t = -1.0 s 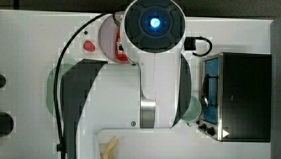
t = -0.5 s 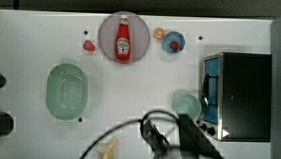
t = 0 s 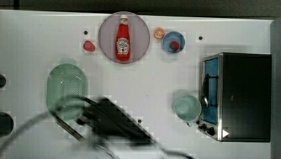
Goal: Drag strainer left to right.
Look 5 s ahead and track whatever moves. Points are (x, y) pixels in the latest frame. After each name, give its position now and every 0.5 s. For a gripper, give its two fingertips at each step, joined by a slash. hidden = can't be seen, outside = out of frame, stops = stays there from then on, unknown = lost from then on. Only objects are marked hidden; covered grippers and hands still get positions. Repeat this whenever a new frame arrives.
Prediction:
green oval strainer: (67, 92) (67, 92) (67, 92) (67, 92) (67, 92) (68, 92) (76, 95) (88, 93) (108, 96) (123, 93) (134, 92)
gripper: (132, 134)/(104, 109) (81, 116)/(64, 100) (60, 118)/(50, 100) (67, 113)/(63, 94) (79, 105)/(78, 87) (82, 101)/(82, 83) (91, 104)/(91, 87) (103, 102)/(103, 84) (121, 105)/(122, 87) (134, 103)/(136, 85) (143, 100)/(142, 82)

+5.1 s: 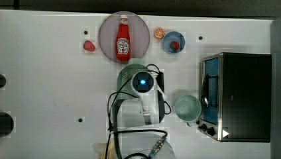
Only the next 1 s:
green oval strainer: (137, 92) (145, 93) (154, 94)
gripper: (148, 101)/(148, 83) (159, 99)/(160, 81) (167, 104)/(167, 86)

